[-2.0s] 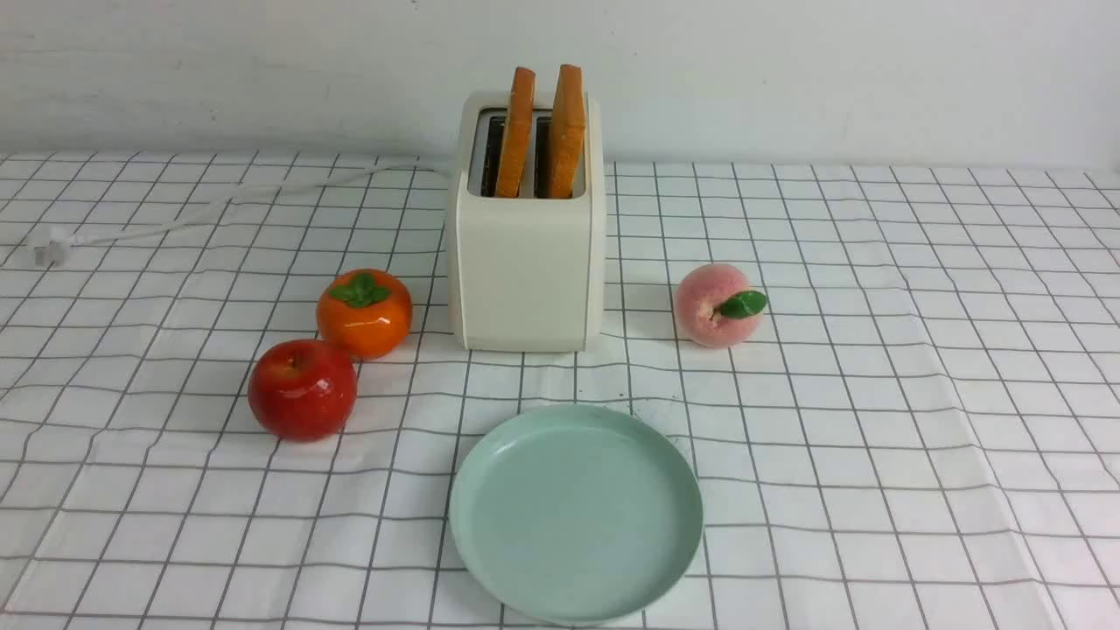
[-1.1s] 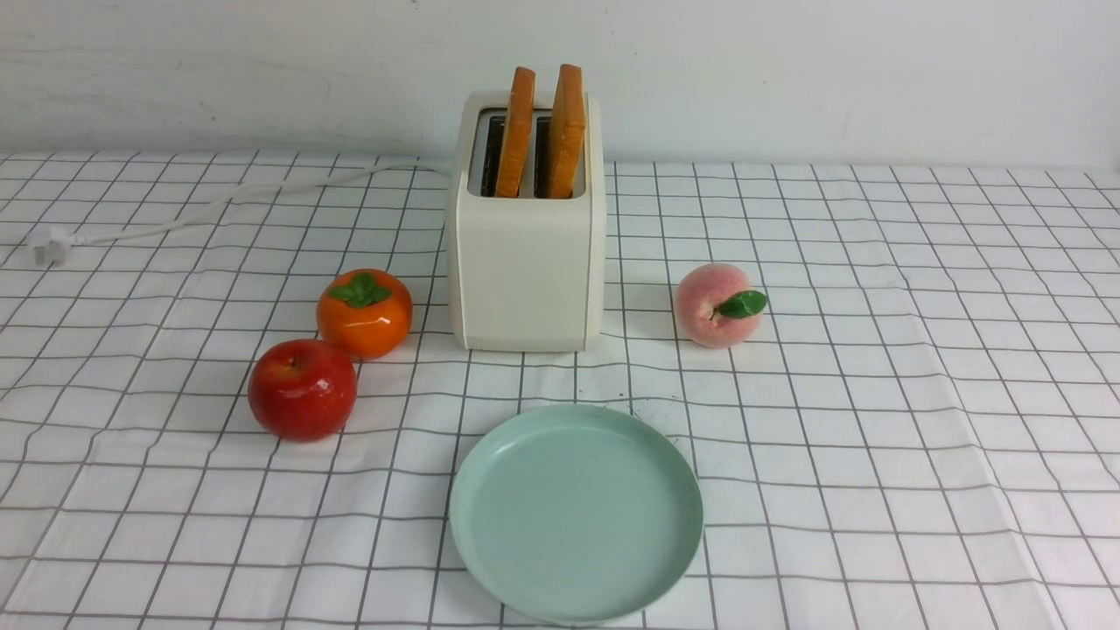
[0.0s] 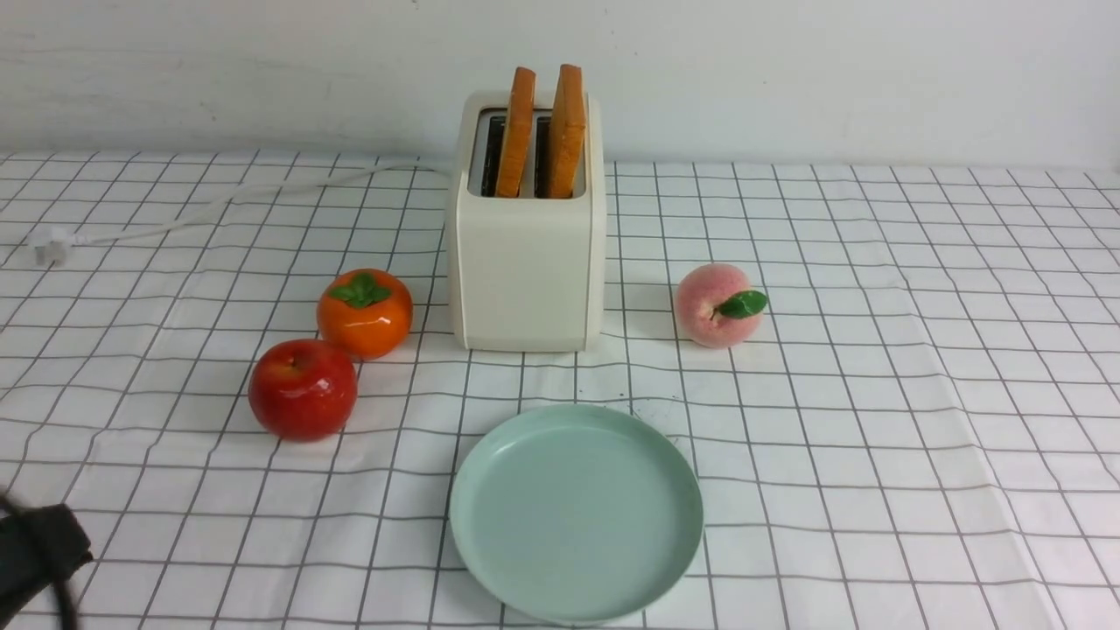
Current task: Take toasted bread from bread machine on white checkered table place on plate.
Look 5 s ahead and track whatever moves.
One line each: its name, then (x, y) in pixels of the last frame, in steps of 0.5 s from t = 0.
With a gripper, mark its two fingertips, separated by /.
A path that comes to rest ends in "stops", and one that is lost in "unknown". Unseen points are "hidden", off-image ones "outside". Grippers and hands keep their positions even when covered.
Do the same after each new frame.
slice of toast: (515, 144) (515, 144) (515, 144) (511, 139) (493, 93) (482, 88) (557, 403) (612, 478) (611, 494) (593, 508) (591, 513)
pale green plate: (576, 513) (576, 513) (576, 513) (576, 513) (576, 513) (576, 513) (576, 513) (582, 514) (594, 513) stops
robot's left gripper: (107, 444)/(107, 444) (420, 153)/(420, 153) (544, 30)/(582, 26) (552, 47)/(600, 46) (569, 38)/(579, 38) outside (596, 319)/(607, 317) (597, 363)/(605, 361) (585, 381)/(602, 380) (536, 280)/(606, 291) (399, 35)/(399, 35)

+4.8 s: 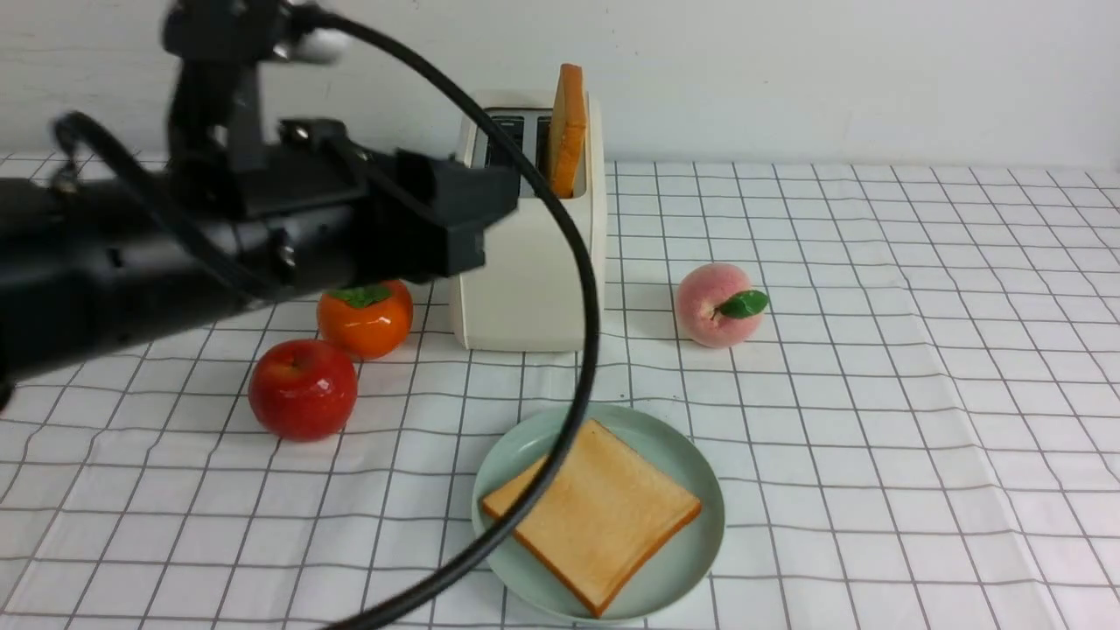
slice of toast: (565, 142) (565, 142) (565, 142) (565, 142) (563, 138) (562, 134) (569, 160) (617, 304) (664, 448) (657, 500) (614, 489)
robot's left gripper: (457, 89)/(488, 92) (381, 173)/(381, 173) (363, 284)/(363, 284) (360, 286)/(360, 286) (357, 276)/(357, 276) (355, 271)/(355, 271) (355, 272)/(355, 272) (364, 296)/(364, 296) (373, 325)/(373, 325) stops
robot's right gripper: outside outside (1045, 394)/(1060, 396) (716, 22)/(730, 24) outside (590, 32)/(626, 36) outside outside (880, 259)/(901, 258) (610, 304)/(623, 306) (616, 323)/(627, 328)

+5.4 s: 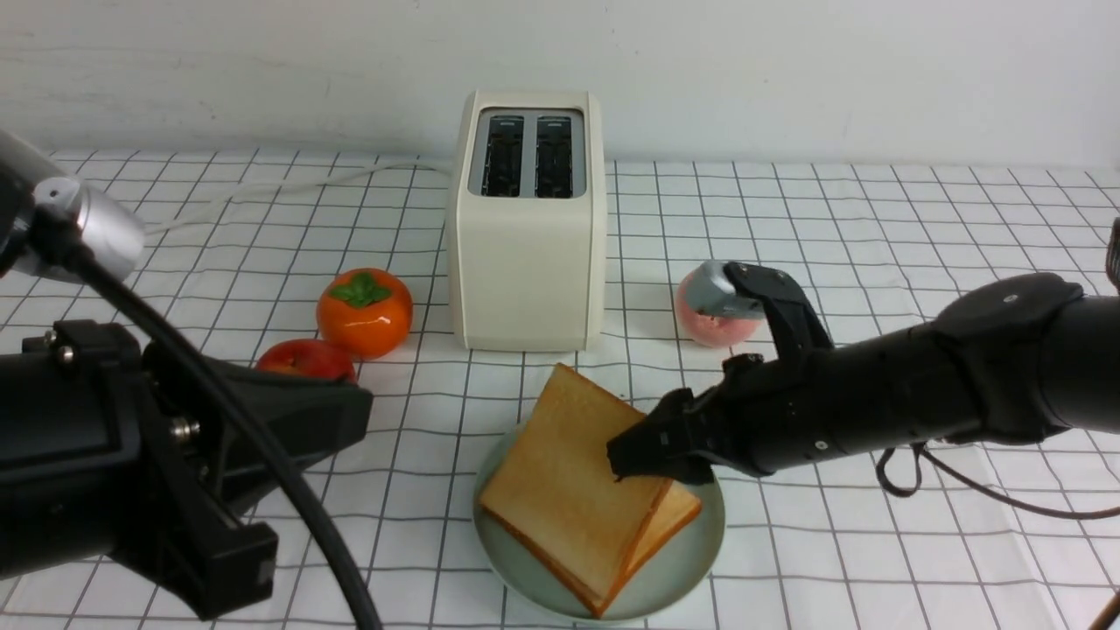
slice of toast: (579, 481) (602, 497) stops
robot's left gripper: (373, 326)/(373, 326) (226, 282)/(226, 282) (134, 535)/(134, 535) (205, 597)/(205, 597) (204, 597)/(204, 597) (204, 597)/(204, 597) (204, 597)/(205, 597) (203, 596)/(206, 598) (202, 595)/(206, 598) (200, 593)/(206, 597) (0, 499)/(0, 499)
robot's right gripper: (631, 352)/(675, 356) (918, 340)/(945, 344) outside outside outside outside outside outside outside stops

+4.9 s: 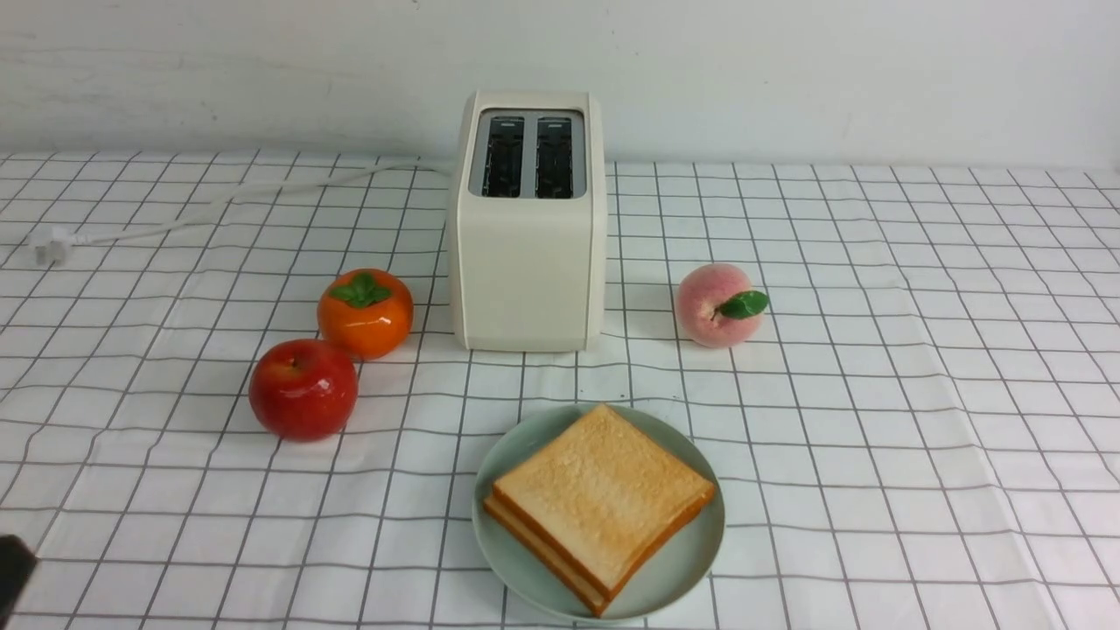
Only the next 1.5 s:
robot's left gripper: (14, 478)/(14, 478) (49, 610)/(49, 610) stops

